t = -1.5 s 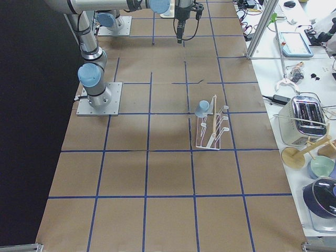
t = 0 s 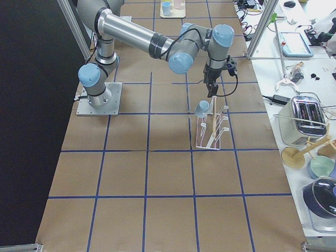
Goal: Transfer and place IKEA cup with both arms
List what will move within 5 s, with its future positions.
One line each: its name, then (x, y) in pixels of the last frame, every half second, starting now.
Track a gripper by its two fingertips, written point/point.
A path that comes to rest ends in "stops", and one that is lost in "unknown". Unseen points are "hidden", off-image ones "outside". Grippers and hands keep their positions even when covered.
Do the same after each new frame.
light blue cup: (202, 109) (202, 109) (202, 109) (202, 109) (201, 109) (201, 109) (201, 102) (201, 93) (202, 86) hidden hidden
robot's right gripper: (205, 83)/(209, 96) (207, 92)/(211, 106) (204, 97)/(208, 110) (203, 100)/(207, 113) (200, 102)/(203, 114) (201, 102)/(204, 113) (201, 103)/(204, 112) (204, 95)/(207, 104) (200, 76)/(203, 86) (194, 46)/(195, 58) (187, 17)/(187, 30)

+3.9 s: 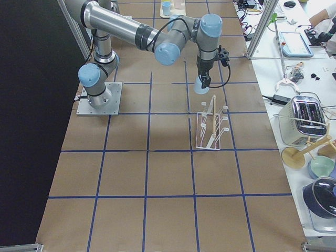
robot's left gripper: outside outside outside outside outside outside outside outside outside (184, 1)/outside outside
robot's right gripper: (201, 79)/(204, 89) (195, 49)/(196, 61) (187, 20)/(188, 33) (188, 0)/(187, 13) outside/(186, 9) stops

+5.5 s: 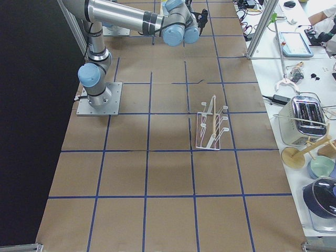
robot's left gripper: outside outside outside outside outside (184, 2)/(185, 1) (181, 6)/(181, 6) (182, 5)/(182, 5) (182, 4)/(182, 4) (180, 7)/(180, 7) (178, 9)/(178, 10)
robot's right gripper: outside/(185, 10) outside/(185, 10) outside/(185, 9) outside/(185, 10) outside/(185, 12) (192, 3)/(189, 20) (196, 18)/(193, 35) (195, 30)/(193, 45) (191, 34)/(190, 46) (194, 32)/(193, 42) (196, 31)/(195, 41)

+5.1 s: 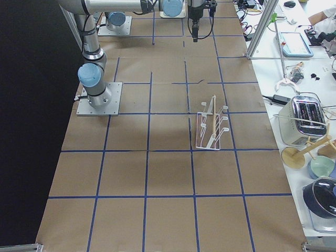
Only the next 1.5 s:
robot's left gripper: (178, 9)/(177, 10) (179, 4)/(178, 9) outside/(181, 3) outside

